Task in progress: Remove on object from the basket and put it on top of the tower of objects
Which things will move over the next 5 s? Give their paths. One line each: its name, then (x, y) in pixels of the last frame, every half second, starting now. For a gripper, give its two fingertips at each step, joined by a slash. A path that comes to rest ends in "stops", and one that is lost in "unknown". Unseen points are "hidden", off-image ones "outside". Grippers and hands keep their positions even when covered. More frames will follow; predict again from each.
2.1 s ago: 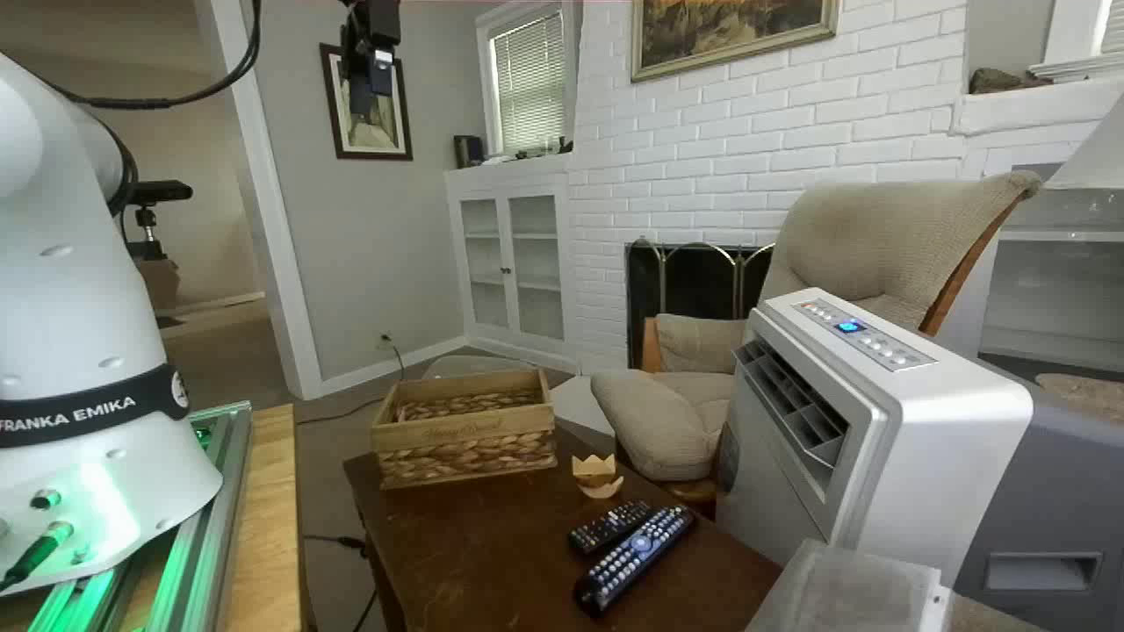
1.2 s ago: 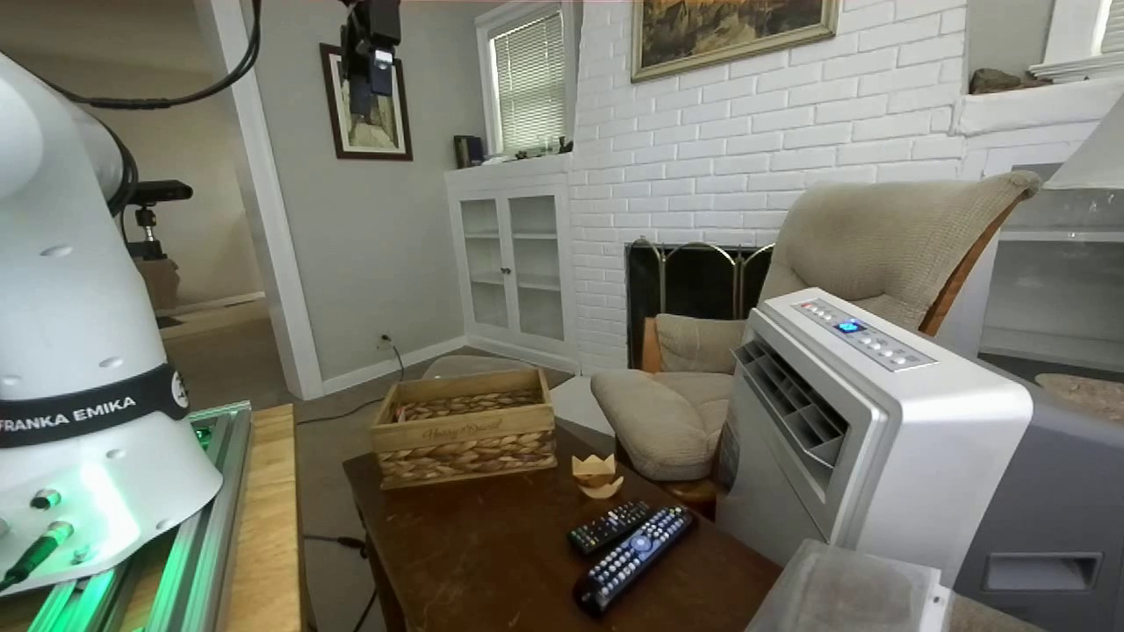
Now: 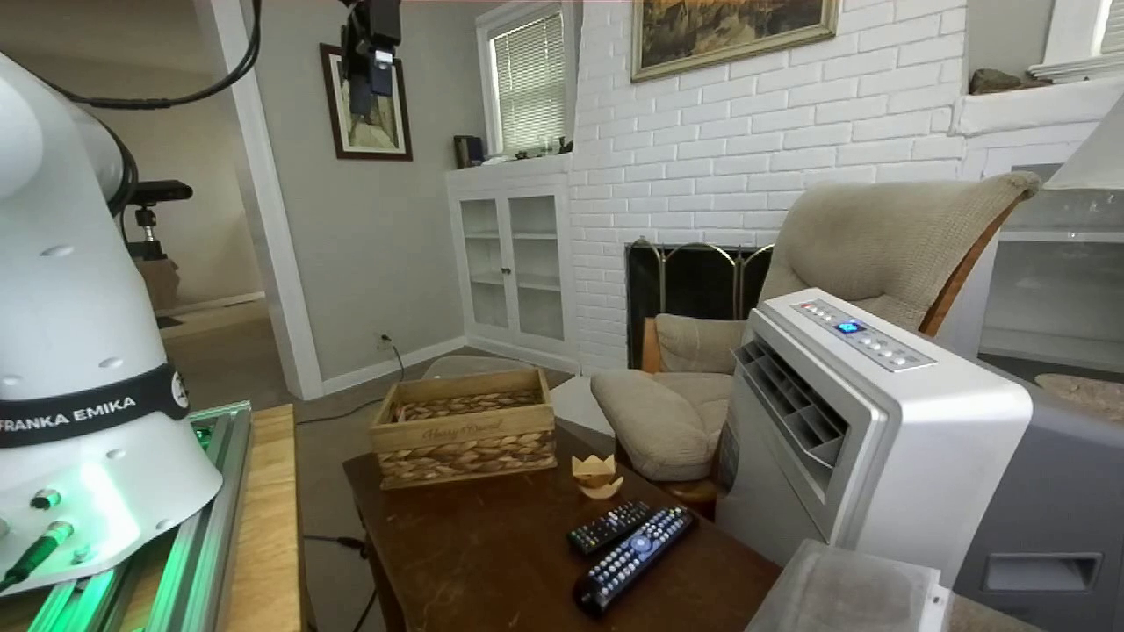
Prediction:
gripper: (384, 93)/(365, 113) (384, 93)/(365, 113) (434, 112)/(408, 127) (461, 175)/(428, 180) (490, 229)/(452, 231) (498, 270)/(452, 276) (499, 279)/(451, 287) (492, 327)/(443, 337) (503, 347)/(456, 362) (514, 354)/(469, 370) (513, 356)/(468, 371)

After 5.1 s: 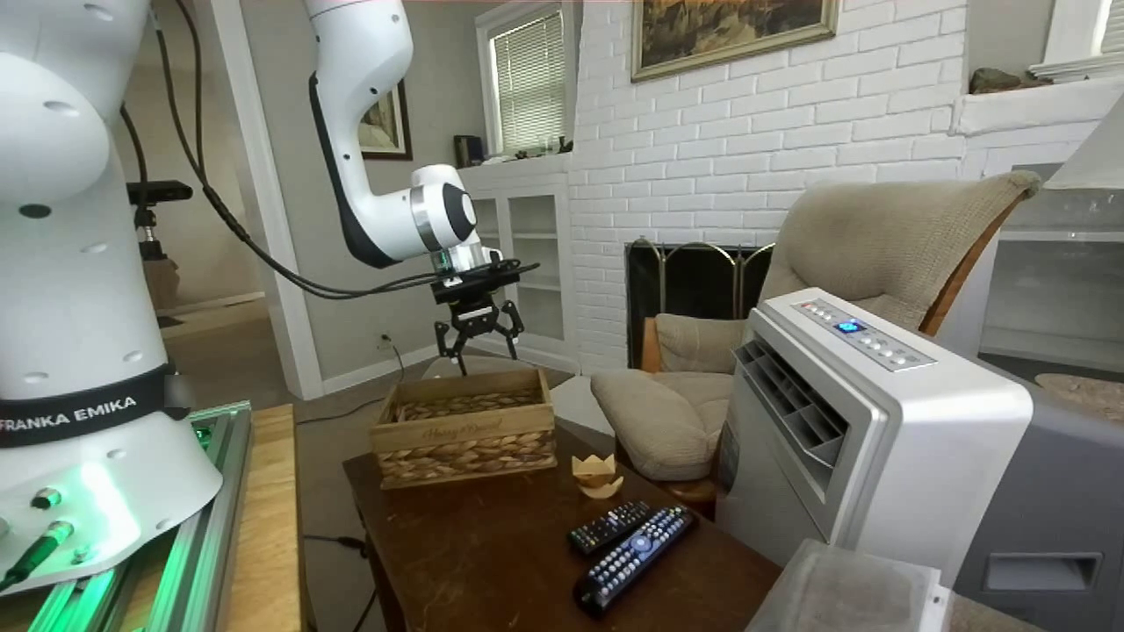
gripper: (512, 358)/(467, 373) (503, 379)/(457, 393) (508, 393)/(464, 406) (515, 398)/(474, 413) (523, 404)/(482, 418) (524, 412)/(484, 426) (520, 417)/(488, 429) (510, 426)/(499, 430) (503, 428)/(502, 428) (515, 419)/(499, 426) (526, 414)/(490, 429)

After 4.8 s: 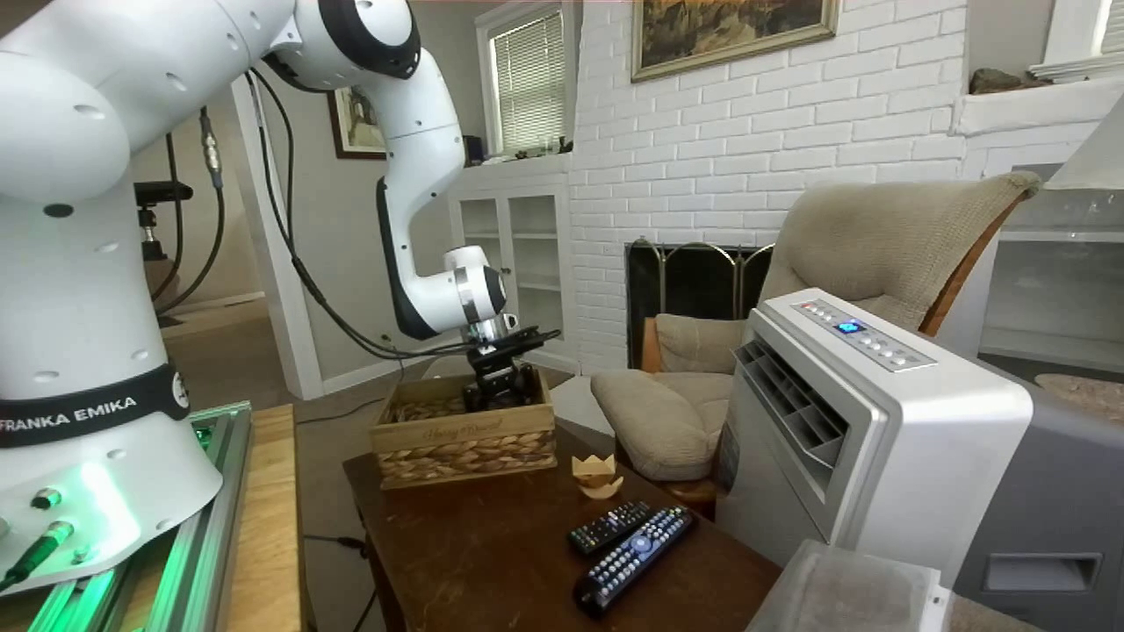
gripper: (524, 415)/(496, 427) (522, 414)/(482, 430) (505, 410)/(462, 423) (479, 416)/(434, 423) (482, 412)/(437, 421) (480, 421)/(435, 430) (476, 428)/(443, 436) (472, 431)/(462, 434) (465, 433)/(461, 434) (471, 415)/(443, 421) (481, 404)/(437, 414)

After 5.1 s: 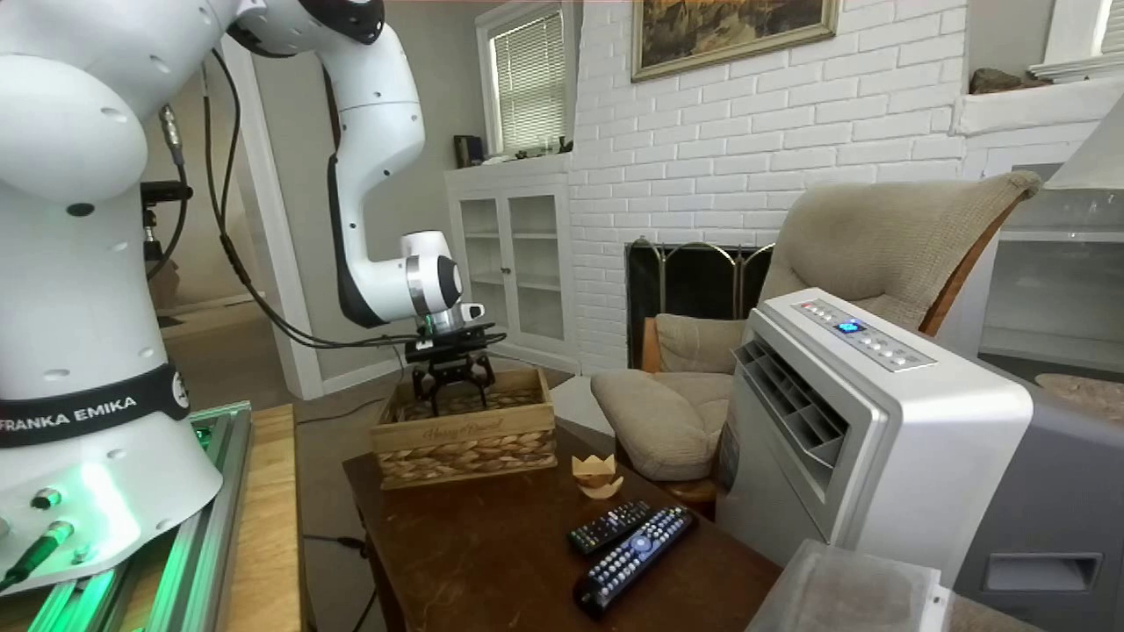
brown wooden block: hidden hidden hidden hidden hidden hidden (465, 390) (469, 369) (493, 347) (525, 342) (543, 356)
gripper: (482, 404)/(439, 414) (495, 402)/(453, 414) (498, 413)/(456, 426) (497, 419)/(458, 432) (486, 427)/(466, 434) (482, 423)/(471, 427) (471, 404)/(460, 408) (475, 368)/(463, 371) (502, 348)/(490, 348) (540, 344)/(529, 343) (565, 363)/(553, 360)

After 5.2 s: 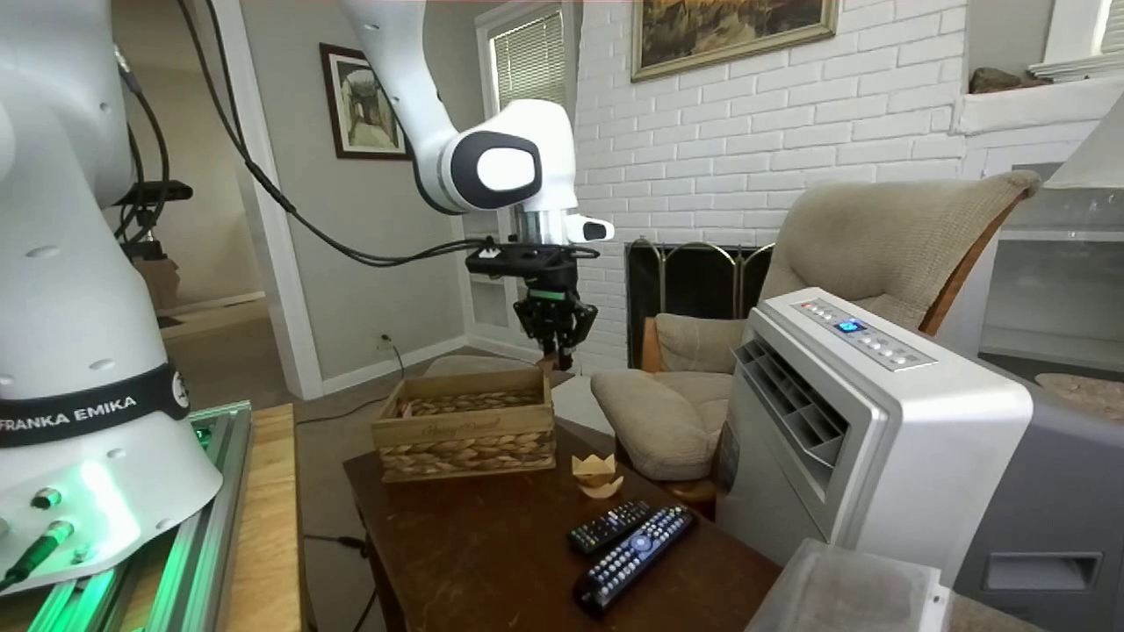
brown wooden block: (550, 362) (565, 382) (581, 404) (587, 423) (589, 435) (591, 442) (591, 449) stops
gripper: (565, 369)/(553, 367) (575, 385)/(562, 384) (593, 410)/(578, 410) (602, 429)/(588, 430) (598, 439)/(584, 440) (604, 446)/(589, 447) (601, 451)/(587, 452) (601, 452)/(586, 453) (602, 452)/(588, 453) (602, 452)/(587, 453) (614, 451)/(575, 454)

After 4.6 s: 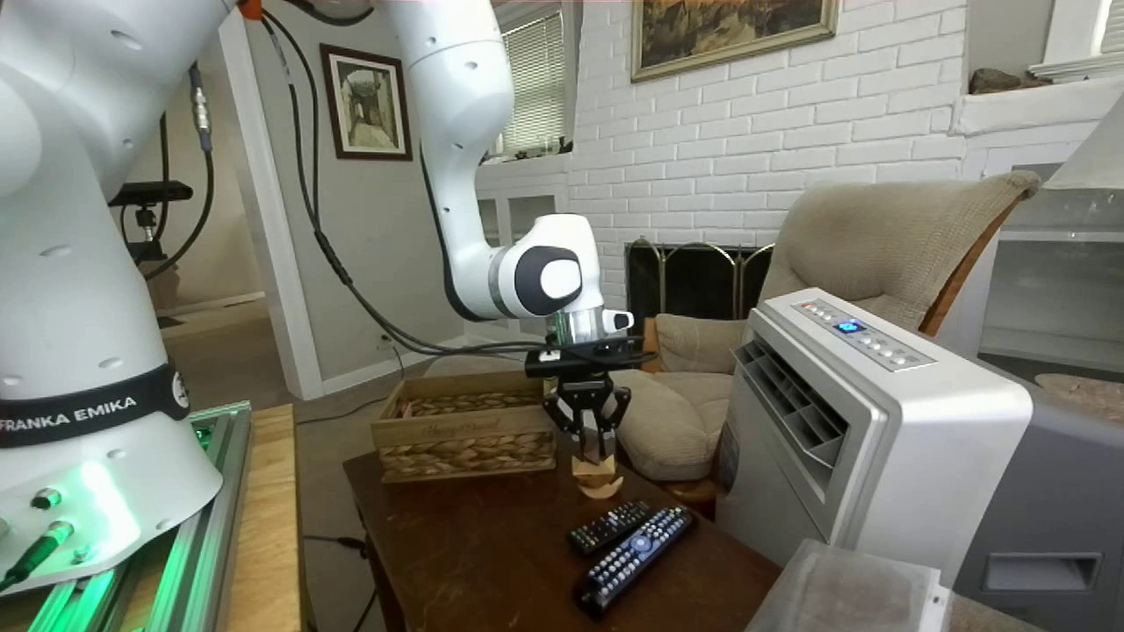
gripper: (602, 452)/(587, 453) (617, 450)/(574, 453) (620, 434)/(567, 438) (600, 388)/(548, 393) (534, 366)/(484, 368) (498, 360)/(451, 364) (496, 378)/(449, 385) (497, 404)/(450, 411) (506, 415)/(461, 425) (511, 421)/(467, 432) (511, 425)/(467, 437)

